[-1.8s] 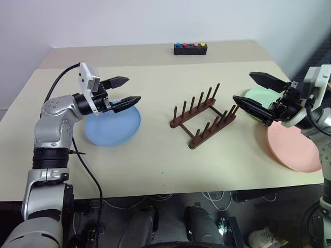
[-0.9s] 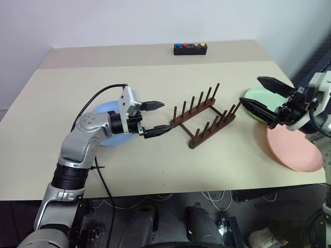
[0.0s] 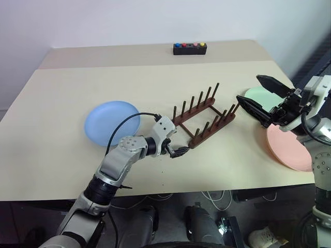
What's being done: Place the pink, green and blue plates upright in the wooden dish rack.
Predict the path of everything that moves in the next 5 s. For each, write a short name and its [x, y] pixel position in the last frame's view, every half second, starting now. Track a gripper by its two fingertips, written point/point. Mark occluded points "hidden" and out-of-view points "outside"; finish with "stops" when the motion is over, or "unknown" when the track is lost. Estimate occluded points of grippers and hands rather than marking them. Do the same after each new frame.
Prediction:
brown wooden dish rack: [205, 119] [207, 119] [208, 119] [210, 118] [209, 114] [209, 112] [213, 117] [213, 122] stops
left gripper: [177, 130]/[190, 148] [184, 132]/[196, 151] [190, 134]/[202, 154] [195, 138]/[201, 148] [195, 136]/[199, 141] [187, 131]/[191, 138] [183, 132]/[187, 140] [179, 125]/[183, 140] [177, 119]/[180, 128] [180, 126]/[182, 129] [186, 138]/[187, 141]
right gripper: [256, 76]/[236, 96] [260, 99]/[244, 118] [263, 122]/[251, 139] [260, 123]/[248, 141] [261, 121]/[249, 138] [261, 121]/[249, 138] [261, 121]/[249, 138] [259, 119]/[246, 137] [249, 123]/[242, 131] [238, 131]/[235, 134] [231, 141]/[228, 143]

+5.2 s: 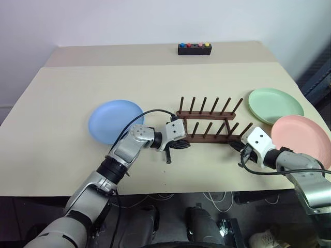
brown wooden dish rack: [212, 122] [211, 112] [206, 106] [205, 105] [204, 105] [202, 101] stops
pink plate: [302, 145] [302, 145] [297, 142] [297, 142] [297, 142] [297, 142] [297, 142] [297, 142] [297, 142] [297, 142] [296, 108]
left gripper: [189, 143]/[191, 145] [184, 129]/[185, 131] [179, 123]/[181, 125] [180, 121]/[181, 123] [180, 120]/[182, 123] [180, 117]/[183, 119] [183, 108]/[191, 128] [161, 95]/[167, 117] [163, 84]/[167, 108] [166, 94]/[168, 120] [167, 98]/[169, 124]
right gripper: [231, 140]/[229, 142] [230, 129]/[228, 131] [227, 118]/[224, 120] [227, 120]/[225, 122] [229, 122]/[227, 124] [226, 114]/[224, 116] [254, 90]/[234, 106] [280, 110]/[259, 122] [287, 136]/[265, 147] [283, 146]/[272, 153] [283, 113]/[276, 118]

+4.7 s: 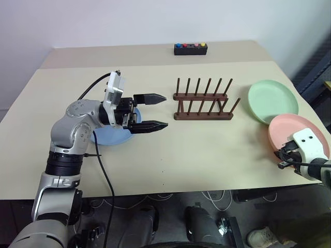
pink plate: [299, 142] [294, 85] [277, 48] [246, 44] [240, 61] [238, 71] [234, 79] [233, 83] stops
green plate: [273, 102] [270, 103] [268, 103] [266, 102] [266, 102] [266, 102] [266, 102] [268, 102] [267, 102] [266, 102] [269, 101]
left gripper: [167, 99]/[169, 125] [167, 98]/[169, 124] [167, 98]/[170, 123] [165, 98]/[170, 122] [165, 98]/[171, 122] [165, 97]/[171, 121] [165, 97]/[171, 121] [166, 99]/[172, 124] [171, 105]/[175, 130] [172, 109]/[175, 134] [171, 108]/[175, 132]
right gripper: [283, 145]/[275, 152] [282, 91]/[277, 95] [276, 50]/[273, 52] [262, 37]/[259, 38] [255, 54]/[251, 54] [252, 65]/[248, 65] [257, 66]/[248, 66] [279, 69]/[264, 70] [277, 89]/[260, 99] [265, 105]/[252, 117] [264, 106]/[257, 115]

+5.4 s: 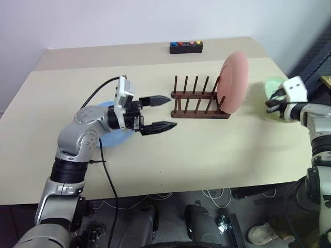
green plate: [280, 99] [298, 21] [264, 24] [235, 45] [210, 64] [210, 74] [208, 82] stops
blue plate: [108, 124] [108, 124] [108, 124] [108, 124] [108, 124] [108, 124] [108, 124] [108, 124] [108, 124] [108, 124] [113, 119]
left gripper: [172, 99]/[177, 123] [167, 90]/[174, 113] [161, 91]/[169, 113] [155, 94]/[163, 116] [150, 96]/[158, 118] [151, 94]/[158, 117] [151, 94]/[159, 116] [143, 94]/[152, 114] [98, 105]/[110, 110] [86, 116]/[97, 117] [93, 117]/[101, 119]
right gripper: [269, 98]/[266, 104] [307, 6]/[303, 6] [276, 16]/[272, 16] [245, 37]/[242, 37] [219, 57]/[215, 57] [218, 64]/[213, 65] [222, 59]/[211, 60] [230, 54]/[216, 67] [212, 81]/[210, 107] [204, 85]/[205, 111] [203, 87]/[201, 112]

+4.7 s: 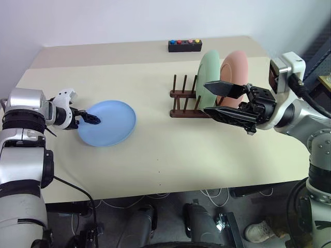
blue plate: [108, 124] [117, 115] [127, 89] [140, 52] [155, 46] [165, 48] [170, 37] [187, 20] [185, 28] [191, 42] [189, 48]
left gripper: [90, 119]/[101, 122] [95, 116]/[101, 116] [104, 99]/[106, 97] [116, 73]/[117, 70] [127, 69]/[129, 66] [136, 70]/[140, 65] [122, 58]/[128, 50] [112, 60]/[128, 61] [119, 73]/[134, 84] [126, 90]/[137, 110] [128, 88]/[139, 109]
right gripper: [203, 85]/[203, 110] [202, 89]/[198, 115] [187, 87]/[183, 117] [161, 80]/[161, 111] [154, 80]/[156, 103] [156, 84]/[158, 94] [158, 75]/[161, 80] [174, 45]/[175, 50] [186, 25]/[184, 27] [199, 18]/[195, 18] [197, 23]/[193, 23]

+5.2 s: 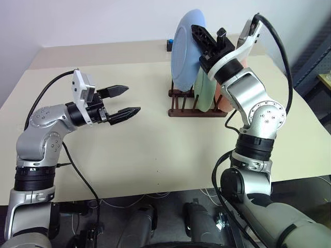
green plate: [206, 81] [206, 81] [206, 81] [211, 81] [216, 82] [217, 82] [217, 82] [217, 82] [211, 81] stops
blue plate: [188, 50] [185, 64] [185, 74] [180, 78] [180, 80] [182, 80] stops
left gripper: [129, 88]/[141, 108] [128, 83]/[141, 103] [127, 82]/[140, 102] [128, 79]/[140, 100] [131, 82]/[143, 103] [138, 92]/[147, 114] [139, 90]/[148, 112] [140, 89]/[149, 111] [138, 87]/[148, 108] [138, 87]/[149, 107] [127, 92]/[138, 111]
right gripper: [195, 25]/[191, 26] [191, 40]/[187, 41] [194, 56]/[185, 55] [200, 33]/[190, 31] [211, 22]/[200, 21] [227, 76]/[219, 87] [228, 84]/[223, 90] [229, 91]/[227, 94] [224, 77]/[222, 79] [265, 21]/[253, 30] [231, 82]/[224, 106]

